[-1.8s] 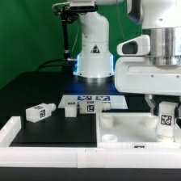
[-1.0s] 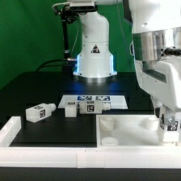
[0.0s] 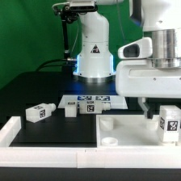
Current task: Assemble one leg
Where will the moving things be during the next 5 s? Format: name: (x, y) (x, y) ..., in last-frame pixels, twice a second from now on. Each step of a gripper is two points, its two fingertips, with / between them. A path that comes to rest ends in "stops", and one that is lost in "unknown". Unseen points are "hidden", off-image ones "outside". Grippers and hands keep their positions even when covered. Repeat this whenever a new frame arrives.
white table leg with tags: (170, 124) (169, 124) (168, 125) (168, 126) (169, 126) (169, 126) (169, 126) (168, 126) (167, 127) (168, 127) (169, 127)
gripper: (152, 119)/outside (158, 121)/outside (162, 121)/(176, 123) (167, 120)/(172, 125) (159, 118)/outside (154, 120)/outside (158, 121)/outside (162, 120)/(177, 123) (164, 119)/(172, 124) (157, 119)/outside (152, 121)/outside

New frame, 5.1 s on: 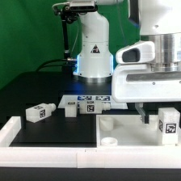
gripper: (151, 123)/outside (161, 122)/(177, 123) (162, 121)/(174, 125) (162, 120)/(170, 126) (155, 118)/outside (154, 122)/outside (163, 123)/(178, 123) (164, 121)/(178, 125) (169, 121)/(176, 126) (161, 121)/outside (158, 123)/outside

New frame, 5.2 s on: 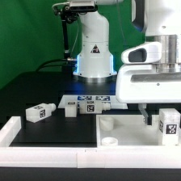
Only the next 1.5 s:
white table leg with tags: (169, 128) (167, 128) (164, 128) (159, 127)
white square tabletop: (139, 133) (138, 133) (135, 132) (131, 131)
gripper: (153, 124)/outside (157, 124)/outside (155, 123)/(170, 126) (153, 123)/(168, 126)

